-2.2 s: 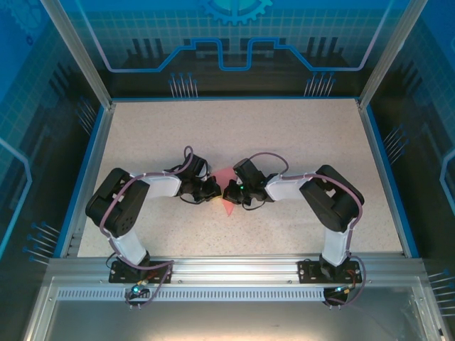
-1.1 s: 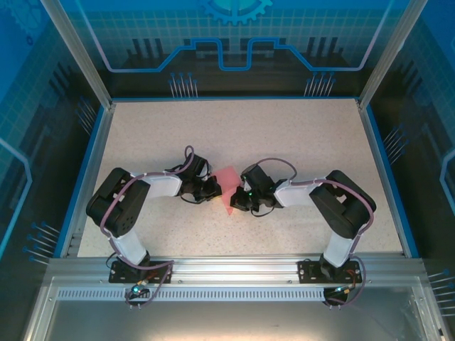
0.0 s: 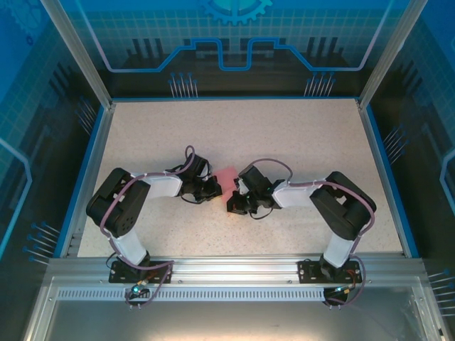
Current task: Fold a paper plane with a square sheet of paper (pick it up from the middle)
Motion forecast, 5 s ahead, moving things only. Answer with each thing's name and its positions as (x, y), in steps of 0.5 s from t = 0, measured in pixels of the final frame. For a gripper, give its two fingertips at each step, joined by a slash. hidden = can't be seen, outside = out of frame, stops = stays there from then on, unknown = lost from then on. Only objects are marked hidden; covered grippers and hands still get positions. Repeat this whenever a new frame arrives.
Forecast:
robot's left gripper: (220, 195)/(221, 195) (220, 195)/(221, 195) (220, 195)/(221, 195) (220, 195)/(220, 195) (221, 191)/(222, 191) (226, 207)/(227, 207) (225, 212)/(226, 212) (225, 212)/(225, 211) (222, 212)/(223, 212) (214, 201)/(220, 199) (212, 199)/(215, 198)
robot's right gripper: (227, 210)/(227, 210) (227, 214)/(228, 214) (231, 197)/(231, 197) (234, 198)/(234, 198) (233, 197)/(233, 197) (231, 198)/(231, 199) (230, 198)/(230, 198) (232, 189)/(234, 189) (240, 172)/(244, 172) (238, 180)/(250, 181) (228, 190)/(239, 192)

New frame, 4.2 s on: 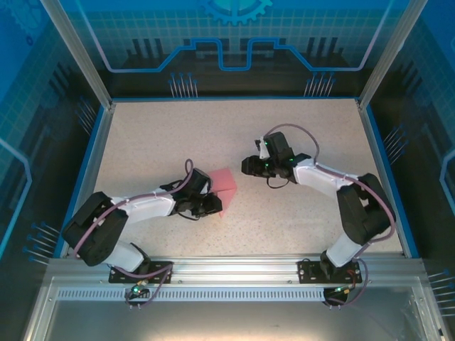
pink folded paper: (220, 188) (221, 188) (221, 188) (222, 187) (231, 188) (251, 186) (262, 185) (257, 199) (258, 194) stops
robot's left gripper: (216, 210)/(220, 209) (214, 199)/(218, 198) (211, 199)/(215, 198) (210, 199)/(214, 198) (210, 195)/(219, 193) (223, 194)/(234, 194) (225, 192)/(235, 192) (227, 200)/(238, 202) (235, 199)/(247, 207) (242, 203)/(250, 214) (251, 203)/(255, 211)
robot's right gripper: (243, 168)/(251, 170) (233, 187)/(245, 189) (225, 191)/(235, 192) (223, 193)/(228, 194) (242, 189)/(242, 189) (254, 193)/(254, 193) (260, 186)/(260, 186) (260, 202)/(260, 202) (262, 199)/(262, 199) stops

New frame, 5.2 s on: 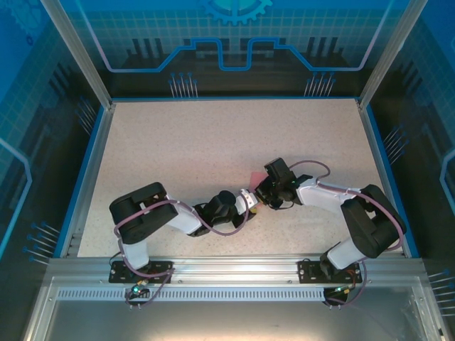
robot's left gripper: (251, 203)/(255, 210) (252, 202)/(253, 204) (250, 203)/(251, 204) (248, 205)/(249, 205) (245, 204)/(246, 205) (244, 205)/(246, 205) (245, 201)/(250, 202) stops
robot's right gripper: (258, 196)/(258, 196) (257, 194)/(259, 197) (262, 182)/(271, 189) (267, 191)/(273, 195) (261, 194)/(267, 197) (258, 195)/(264, 198) (257, 194)/(264, 198) (257, 193)/(264, 197) (257, 189)/(264, 193) (256, 194)/(263, 198) (254, 193)/(263, 198)

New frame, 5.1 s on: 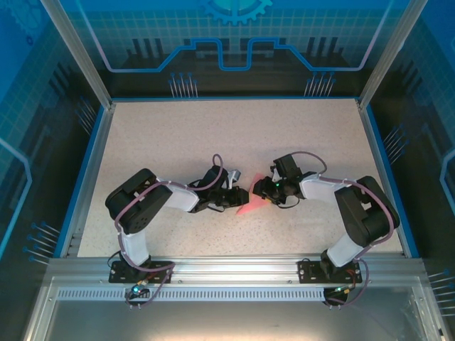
robot's left gripper: (246, 200)/(250, 200) (240, 195)/(246, 193) (241, 195)/(247, 194) (244, 196)/(250, 195) (248, 200)/(252, 199) (244, 195)/(248, 194) (242, 194)/(246, 193) (242, 193)/(247, 192) (239, 191)/(244, 190) (243, 193)/(247, 193) (246, 201)/(250, 200)

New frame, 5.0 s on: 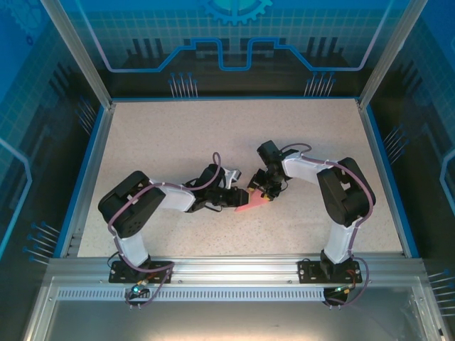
robot's left gripper: (246, 201)/(250, 200) (244, 201)/(248, 201) (244, 202)/(248, 201) (243, 203)/(244, 202) (243, 203)/(244, 203) (243, 203)/(244, 203) (243, 203)/(244, 203) (243, 203)/(244, 203) (241, 203)/(241, 203) (235, 202)/(238, 202) (241, 205)/(245, 205)
robot's right gripper: (253, 194)/(264, 200) (253, 194)/(264, 200) (253, 194)/(264, 200) (252, 191)/(262, 197) (255, 184)/(260, 185) (249, 193)/(250, 193) stops

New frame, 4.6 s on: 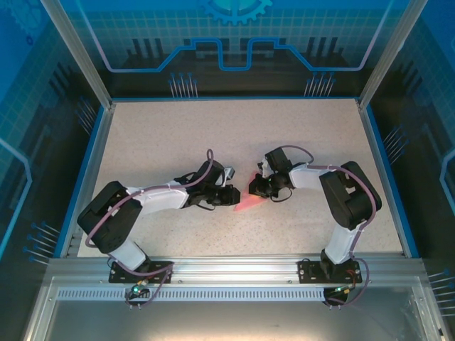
robot's left gripper: (236, 200)/(240, 200) (240, 206)/(244, 205) (238, 206)/(242, 205) (237, 204)/(242, 203) (238, 205)/(241, 205) (236, 206)/(238, 206) (228, 211)/(230, 211) (238, 199)/(239, 199) (239, 203)/(240, 203) stops
robot's right gripper: (249, 194)/(251, 194) (249, 193)/(250, 194) (249, 193)/(250, 194) (249, 193)/(250, 194) (249, 193)/(250, 194) (248, 193)/(249, 193) (247, 193)/(249, 193) (247, 193)/(249, 193) (247, 192)/(249, 193) (251, 190)/(252, 190) (261, 180)/(263, 181)

